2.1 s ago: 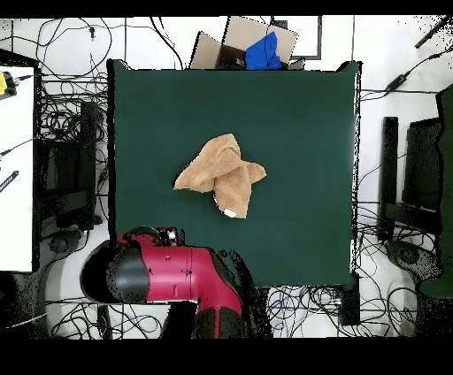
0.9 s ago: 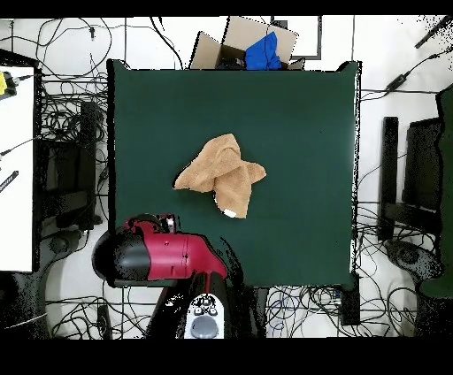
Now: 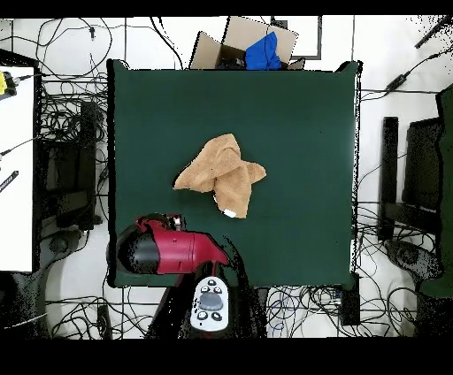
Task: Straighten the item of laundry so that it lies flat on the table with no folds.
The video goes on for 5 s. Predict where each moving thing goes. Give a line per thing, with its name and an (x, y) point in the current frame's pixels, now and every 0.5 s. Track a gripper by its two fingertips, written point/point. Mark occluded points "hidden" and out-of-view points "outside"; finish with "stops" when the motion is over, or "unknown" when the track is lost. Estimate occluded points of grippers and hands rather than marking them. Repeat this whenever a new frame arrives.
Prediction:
gripper: (162, 215)/(176, 214) (165, 218)/(179, 216) (168, 215)/(181, 214) (169, 209)/(182, 208) (177, 203)/(191, 203) (183, 202)/(197, 202) (185, 202)/(198, 202) (191, 200)/(204, 201) (192, 198)/(205, 199) (192, 193)/(205, 194) (193, 186)/(207, 187)

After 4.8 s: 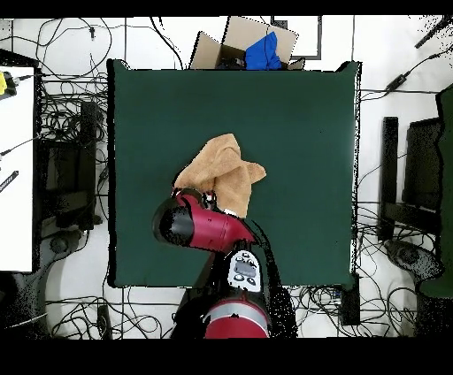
tan towel: (222, 174) (222, 173) (222, 173) (222, 173) (222, 173) (222, 173) (222, 172) (223, 171) (224, 169) (227, 166) (229, 162)
gripper: (193, 187)/(206, 188) (190, 180)/(203, 183) (168, 178)/(181, 183) (145, 188)/(157, 196) (154, 182)/(164, 192) (180, 179)/(189, 190) (194, 173)/(201, 185) (194, 167)/(200, 179) (193, 159)/(198, 171) (199, 149)/(203, 162) (203, 140)/(206, 153)

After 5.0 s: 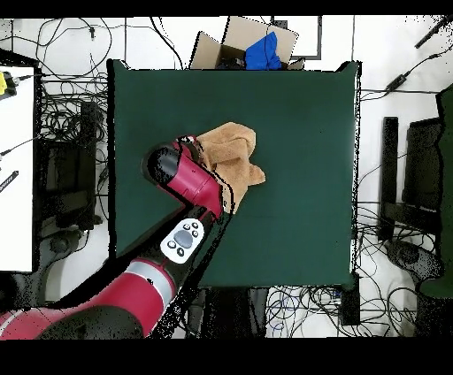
tan towel: (229, 162) (239, 157) (250, 153) (258, 150) stops
gripper: (201, 141)/(204, 154) (218, 129)/(221, 142) (234, 117)/(237, 130) (255, 110)/(257, 124) (244, 104)/(247, 118) (225, 109)/(228, 125) (226, 114)/(228, 131) (228, 122)/(231, 138) (228, 121)/(232, 136) (233, 121)/(236, 135) (229, 124)/(232, 138)

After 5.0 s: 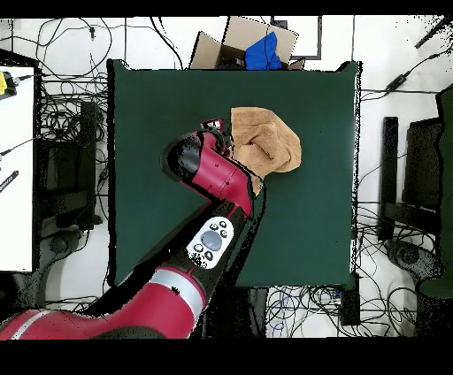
gripper: (229, 124)/(232, 138) (233, 128)/(237, 141) (235, 129)/(239, 142) (234, 136)/(238, 149) (233, 136)/(237, 149) (228, 143)/(232, 156) (214, 167)/(219, 179) (208, 183)/(214, 195) (208, 185)/(215, 196) (214, 190)/(221, 201) (228, 191)/(234, 203)

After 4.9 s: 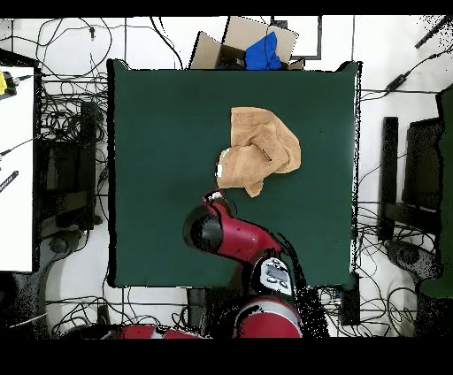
gripper: (223, 193)/(229, 204) (242, 186)/(248, 198) (240, 180)/(245, 193) (223, 168)/(229, 180) (222, 150)/(227, 163) (225, 143)/(230, 156) (232, 146)/(236, 159) (234, 144)/(238, 156) (235, 149)/(235, 149) (235, 150)/(235, 151) (233, 153)/(233, 153)

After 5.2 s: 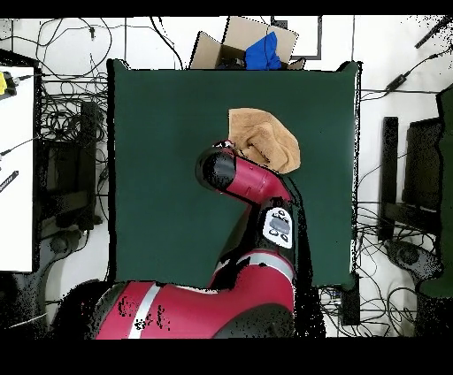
tan towel: (256, 150) (253, 152) (249, 154) (244, 157) (242, 161) (240, 164) (238, 167) (234, 169) (229, 166) (220, 159) (210, 155)
gripper: (232, 154)/(232, 154) (230, 158)/(230, 158) (226, 162)/(226, 162) (221, 165)/(221, 165) (221, 170)/(221, 170) (221, 174)/(221, 174) (219, 179)/(219, 179) (219, 179)/(219, 179) (217, 173)/(217, 173) (214, 166)/(214, 166) (206, 162)/(206, 163)

